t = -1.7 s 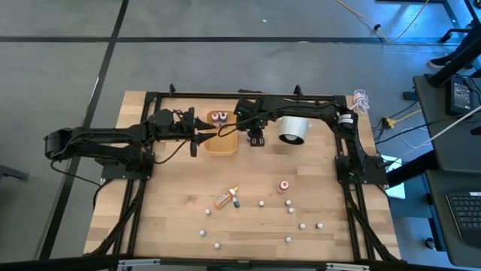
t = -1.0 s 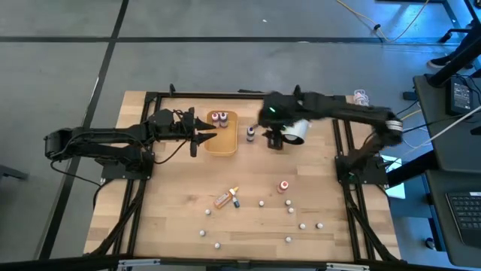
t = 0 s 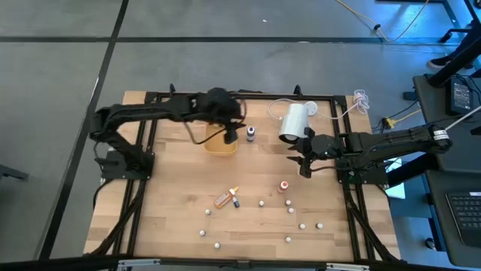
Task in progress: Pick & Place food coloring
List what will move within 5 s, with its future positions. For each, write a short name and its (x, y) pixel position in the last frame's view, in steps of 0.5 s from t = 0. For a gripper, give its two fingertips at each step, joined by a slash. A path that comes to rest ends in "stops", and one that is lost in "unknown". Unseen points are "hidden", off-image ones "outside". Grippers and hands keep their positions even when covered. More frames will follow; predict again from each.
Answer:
robot's left gripper: (244, 119)/(246, 125) (260, 115)/(262, 121) (259, 115)/(261, 124) (255, 117)/(258, 128) (253, 110)/(255, 121) (254, 120)/(255, 130) (254, 121)/(255, 131) (252, 127)/(253, 136) (252, 130)/(252, 134) (247, 119)/(247, 124) (237, 116)/(239, 121)

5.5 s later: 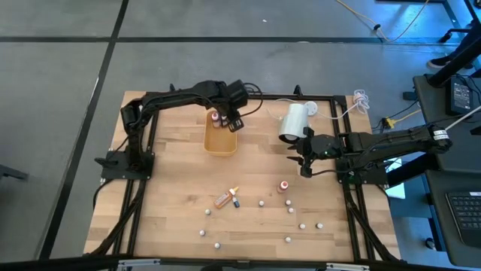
robot's left gripper: (234, 113)/(236, 117) (234, 114)/(236, 118) (233, 114)/(236, 118) (233, 113)/(236, 118) (234, 107)/(237, 112) (236, 135)/(238, 141) (243, 159)/(242, 166) (247, 162)/(247, 172) (244, 163)/(246, 175) (238, 180)/(239, 192) (230, 184)/(234, 195)

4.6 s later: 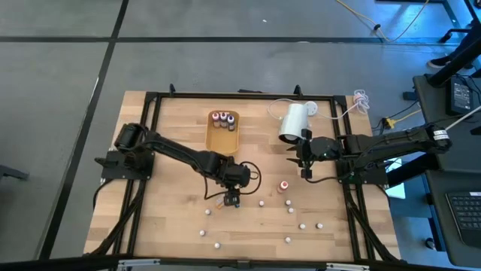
yellow food coloring bottle: (225, 198) (225, 199) (225, 198) (223, 197) (221, 196) (221, 196) (221, 195) (221, 193) hidden (219, 170) (224, 174)
robot's left gripper: (236, 180)/(238, 192) (231, 184)/(234, 195) (229, 185)/(232, 195) (229, 187)/(230, 192) (229, 187)/(230, 192) (228, 187)/(230, 195) (226, 188)/(228, 195) (230, 179)/(232, 184) (228, 163)/(231, 167) (221, 166)/(223, 171) (225, 170)/(227, 175)

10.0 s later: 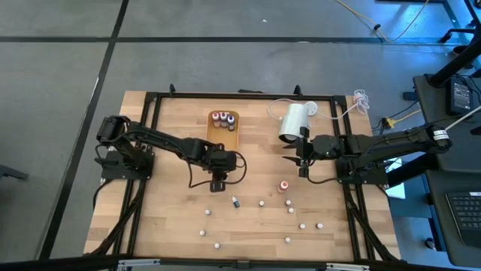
yellow food coloring bottle: (226, 176) (222, 151) hidden hidden hidden hidden (216, 127) stops
robot's left gripper: (227, 170)/(227, 175) (224, 148)/(225, 153) (219, 128)/(221, 132) (217, 124)/(219, 128) (217, 121)/(220, 126) (218, 117)/(221, 123) (222, 120)/(224, 126) (220, 139)/(220, 146) stops
robot's right gripper: (283, 157)/(283, 148) (283, 157)/(284, 149) (283, 157)/(284, 149) (283, 157)/(284, 149) (283, 157)/(284, 149) (283, 157)/(283, 149) (282, 157)/(282, 148) (281, 170)/(279, 153) (283, 189)/(280, 174) (285, 191)/(283, 178) (284, 189)/(283, 181)

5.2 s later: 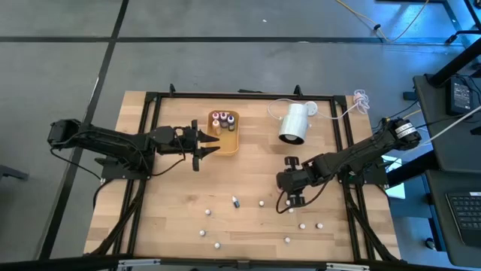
red food coloring bottle: (283, 187) (257, 160) (238, 137) hidden hidden hidden hidden (229, 127) stops
robot's left gripper: (220, 140)/(220, 147) (220, 140)/(220, 147) (218, 137)/(218, 144) (213, 139)/(214, 146) (213, 139)/(214, 146) (213, 139)/(214, 146) (213, 140)/(213, 147) (213, 145)/(213, 152) (213, 156)/(212, 163) (213, 155)/(211, 164) (214, 152)/(210, 166)
robot's right gripper: (283, 188)/(283, 182) (261, 160)/(261, 153) (238, 130)/(238, 124) (232, 130)/(232, 125) (231, 129)/(231, 124) (232, 128)/(232, 118) (231, 134)/(230, 123) (250, 149)/(250, 139) (273, 169)/(273, 160) stops

